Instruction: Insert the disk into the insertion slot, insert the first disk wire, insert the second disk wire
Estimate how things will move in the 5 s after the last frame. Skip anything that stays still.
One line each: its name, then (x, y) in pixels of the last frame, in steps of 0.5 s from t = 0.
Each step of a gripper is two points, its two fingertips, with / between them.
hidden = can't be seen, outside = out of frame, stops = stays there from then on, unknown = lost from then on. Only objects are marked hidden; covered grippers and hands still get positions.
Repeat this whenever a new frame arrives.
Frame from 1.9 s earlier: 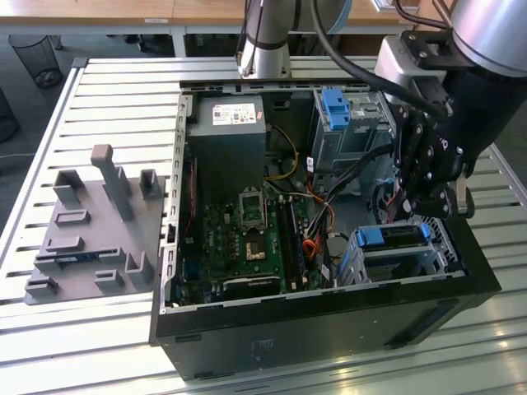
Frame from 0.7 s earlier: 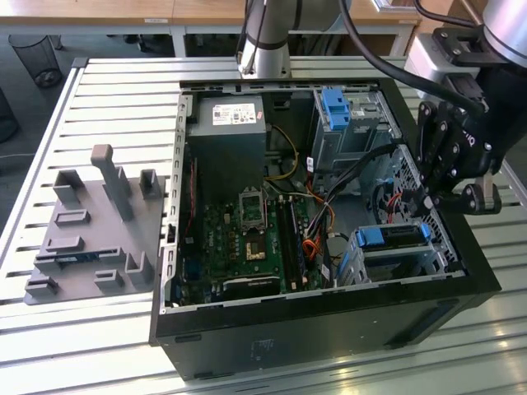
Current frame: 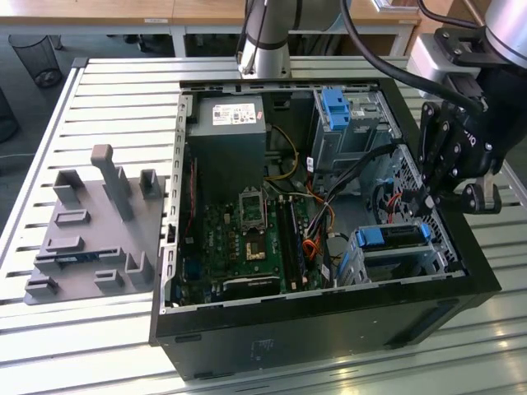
black two-finger gripper: (405, 195)/(413, 212) (405, 195)/(413, 211) (405, 195)/(411, 209) (404, 195)/(408, 203) (404, 195)/(407, 202) stops

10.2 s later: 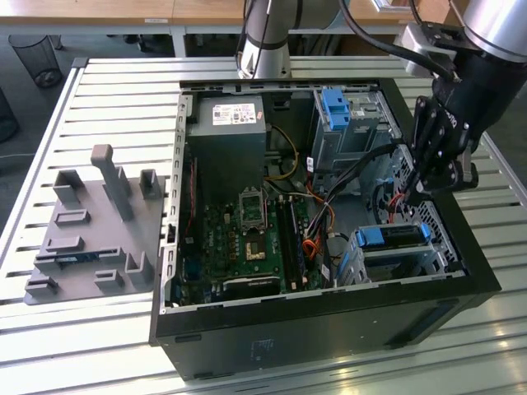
black two-finger gripper: (405, 196)/(408, 203) (405, 198)/(409, 205) (406, 200)/(409, 207) (406, 203)/(409, 209) (404, 205)/(407, 212) (403, 208)/(406, 215) (403, 212)/(406, 218) (403, 213)/(406, 220) stops

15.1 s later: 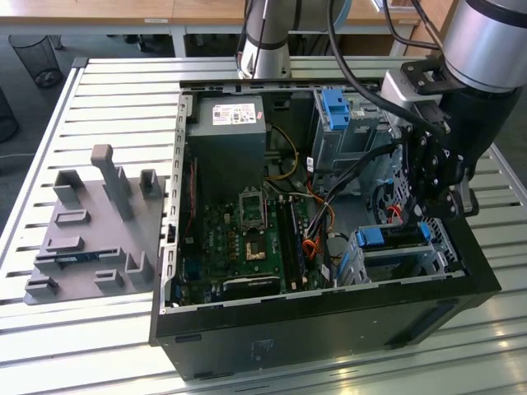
black two-finger gripper: (405, 218)/(408, 225) (405, 217)/(409, 224) (406, 217)/(409, 223) (406, 216)/(409, 222) (406, 214)/(409, 221) (406, 213)/(409, 220) (405, 212)/(408, 218) (404, 209)/(407, 216) (403, 206)/(407, 213) (401, 205)/(405, 211) (394, 203)/(398, 210)

